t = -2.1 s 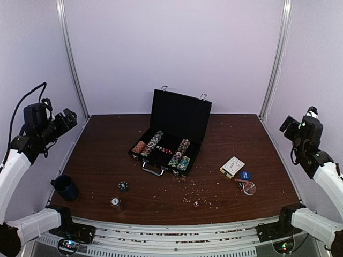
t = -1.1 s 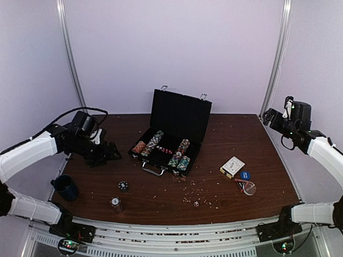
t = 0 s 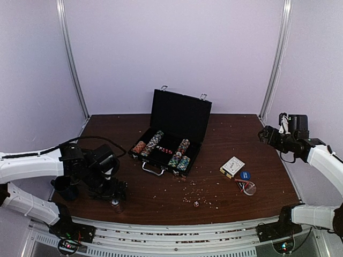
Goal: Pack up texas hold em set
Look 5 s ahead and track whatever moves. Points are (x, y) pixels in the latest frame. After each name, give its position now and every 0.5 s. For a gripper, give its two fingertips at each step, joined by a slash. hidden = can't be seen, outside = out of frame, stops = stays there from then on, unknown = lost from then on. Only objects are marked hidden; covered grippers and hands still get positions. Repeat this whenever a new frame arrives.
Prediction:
orange poker chip stack: (116, 205) (116, 205) (116, 205) (116, 205) (116, 205) (131, 183) (148, 142) (152, 129) (152, 131) (150, 135) (147, 138)
left gripper: (123, 200)/(126, 185) (121, 202)/(126, 187) (119, 204)/(125, 190) (118, 206)/(125, 193) (113, 205)/(122, 202) (127, 182)/(135, 177) (145, 143)/(150, 136) (148, 130)/(153, 124) (149, 133)/(154, 127) (147, 135)/(152, 130) (144, 134)/(147, 126)
right gripper: (259, 139)/(262, 130) (258, 141)/(262, 132) (258, 143)/(262, 134) (258, 142)/(262, 133) (259, 142)/(263, 132) (262, 140)/(265, 130) (264, 135)/(267, 125) (265, 131)/(268, 119) stops

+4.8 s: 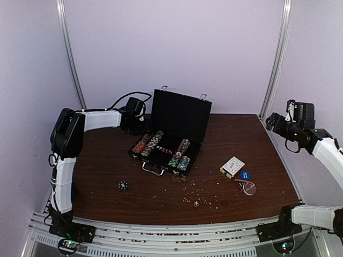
left gripper: (145, 137)/(151, 131) (144, 129)/(141, 119) (148, 127)/(150, 118) (147, 132)/(151, 127) (145, 138)/(150, 134) (143, 138)/(147, 133) (142, 130)/(144, 118) (135, 160)/(136, 144) (130, 184)/(131, 168) (126, 192)/(134, 182) (123, 190)/(133, 185)
right gripper: (266, 127)/(270, 115) (264, 132)/(267, 120) (262, 128)/(266, 117) (262, 128)/(265, 116) (261, 129)/(264, 117) (261, 129)/(264, 117) (261, 127)/(265, 115) (258, 134)/(263, 123) (255, 140)/(261, 129) (254, 143)/(260, 131) (254, 144)/(260, 132)

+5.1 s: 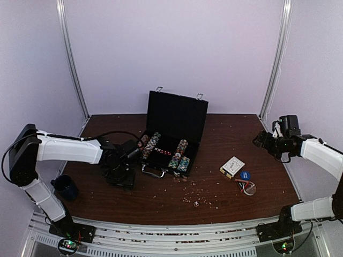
black poker chip stack: (123, 186) hidden hidden hidden hidden hidden (150, 132) stops
left gripper: (122, 190)/(132, 186) (122, 188)/(131, 186) (127, 176)/(135, 173) (138, 135)/(143, 130) (148, 130)/(151, 125) (149, 134)/(154, 129) (149, 131)/(154, 123) (148, 122)/(151, 113) (146, 132)/(150, 128) (142, 132)/(146, 126) (135, 125)/(136, 115)
right gripper: (254, 144)/(260, 132) (254, 144)/(260, 132) (254, 143)/(261, 132) (256, 143)/(262, 131) (257, 133)/(263, 121) (256, 134)/(262, 121) (254, 133)/(261, 121) (255, 132)/(261, 120) (255, 132)/(261, 119) (255, 135)/(261, 123) (254, 143)/(260, 131)

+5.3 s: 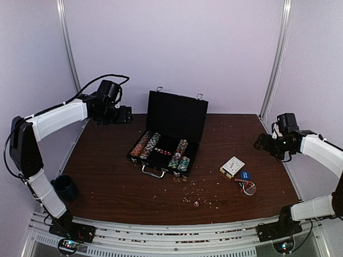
playing card box: (232, 167) (232, 167) (232, 167) (232, 167) (232, 167) (232, 167) (225, 166) (208, 163) (204, 163) stops
white dealer button: (233, 165) (233, 165) (233, 165) hidden hidden (233, 165) (226, 164) (209, 161) (205, 160) (203, 160) hidden
red and black triangular marker: (241, 184) (241, 184) (241, 184) (240, 189) (238, 193) stops
left gripper: (131, 122)/(131, 109) (124, 121)/(124, 107) (120, 128)/(119, 114) (120, 132)/(119, 118) (121, 133)/(120, 119) (123, 131)/(121, 117) (123, 131)/(122, 116) (123, 131)/(121, 117) stops
right gripper: (254, 147)/(260, 135) (246, 168)/(251, 154) (242, 177)/(247, 163) (230, 183)/(236, 169) (222, 179)/(229, 166) (230, 157)/(236, 144) (220, 161)/(225, 148) (202, 157)/(206, 145) (198, 155)/(201, 143) (196, 158)/(201, 152) (195, 162)/(205, 161)

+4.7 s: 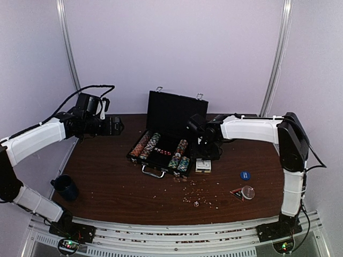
white dealer button: (203, 160) hidden hidden (203, 160) (203, 160) hidden hidden hidden hidden hidden (161, 160)
right gripper: (195, 161)/(202, 157) (195, 163)/(207, 163) (195, 163)/(207, 163) (195, 161)/(206, 160) (194, 159)/(205, 158) (194, 160)/(206, 160) (195, 162)/(206, 161) (189, 162)/(201, 161) (173, 158)/(184, 158) (158, 156)/(169, 156) (155, 158)/(167, 158)

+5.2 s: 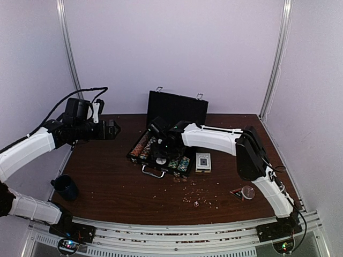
blue small blind button: hidden hidden (245, 175) (245, 175) (245, 175) (244, 175) (238, 176) (220, 185) (209, 200) (193, 210) (164, 217)
small red die: (196, 204) (196, 204) (196, 204) (196, 204) (196, 204) (196, 204) (196, 204) (196, 204) (196, 204) (181, 196) (146, 176)
left gripper: (117, 137)/(115, 122) (116, 136)/(114, 121) (115, 134)/(112, 120) (117, 136)/(115, 121) (119, 138)/(117, 123) (121, 138)/(119, 123) (121, 138)/(119, 123) (121, 139)/(119, 124) (120, 142)/(118, 127) (119, 144)/(117, 130) (117, 145)/(115, 132)
right gripper: (154, 159)/(167, 159) (166, 155)/(178, 151) (198, 147)/(203, 134) (217, 158)/(226, 155) (233, 168)/(245, 173) (236, 173)/(248, 177) (232, 174)/(243, 177) (214, 183)/(226, 185) (202, 199)/(215, 200) (198, 207)/(212, 208) (197, 207)/(211, 207)

